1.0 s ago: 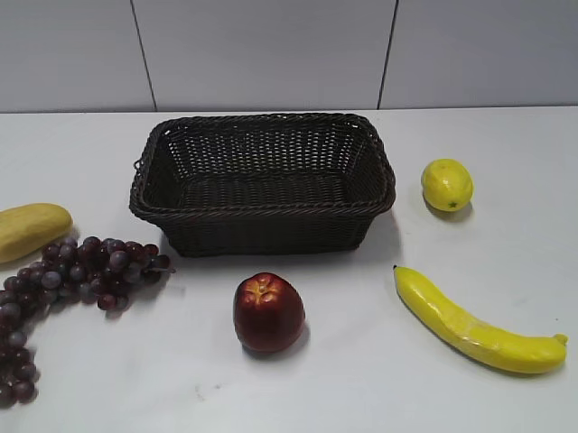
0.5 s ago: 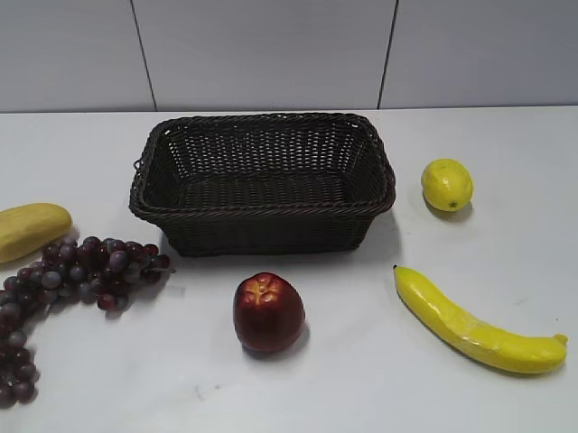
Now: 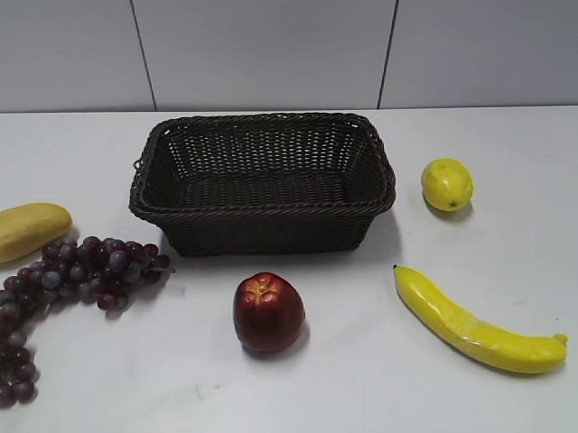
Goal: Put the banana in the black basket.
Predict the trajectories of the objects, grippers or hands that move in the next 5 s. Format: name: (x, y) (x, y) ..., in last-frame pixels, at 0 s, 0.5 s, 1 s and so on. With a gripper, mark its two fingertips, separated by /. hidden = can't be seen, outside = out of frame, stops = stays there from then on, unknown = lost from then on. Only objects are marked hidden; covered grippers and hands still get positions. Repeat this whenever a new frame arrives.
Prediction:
yellow banana: (473, 330) (473, 330) (473, 330) (473, 330) (479, 326) (482, 210) (443, 95) (299, 113) (261, 162) (260, 180) (260, 192)
robot's right gripper: outside outside (487, 294)/(528, 263) (451, 333)/(478, 299) (454, 343)/(470, 321) (468, 288)/(481, 270) (422, 107)/(431, 88) (278, 125)/(280, 104) (253, 189)/(254, 171) (249, 164)/(260, 126) (370, 83)/(413, 74)

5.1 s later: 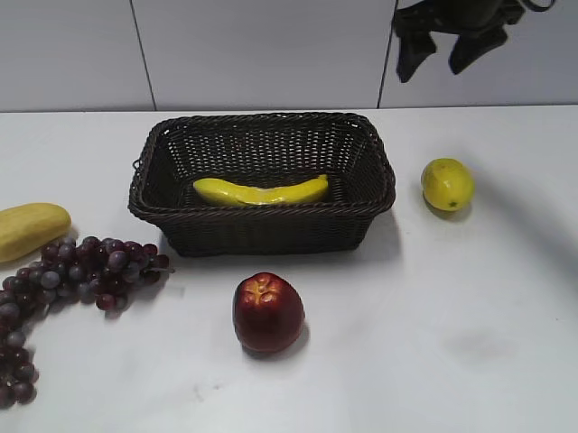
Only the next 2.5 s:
robot's right gripper: (394, 78)/(439, 73) (464, 100)/(513, 95) (566, 206)/outside outside outside outside

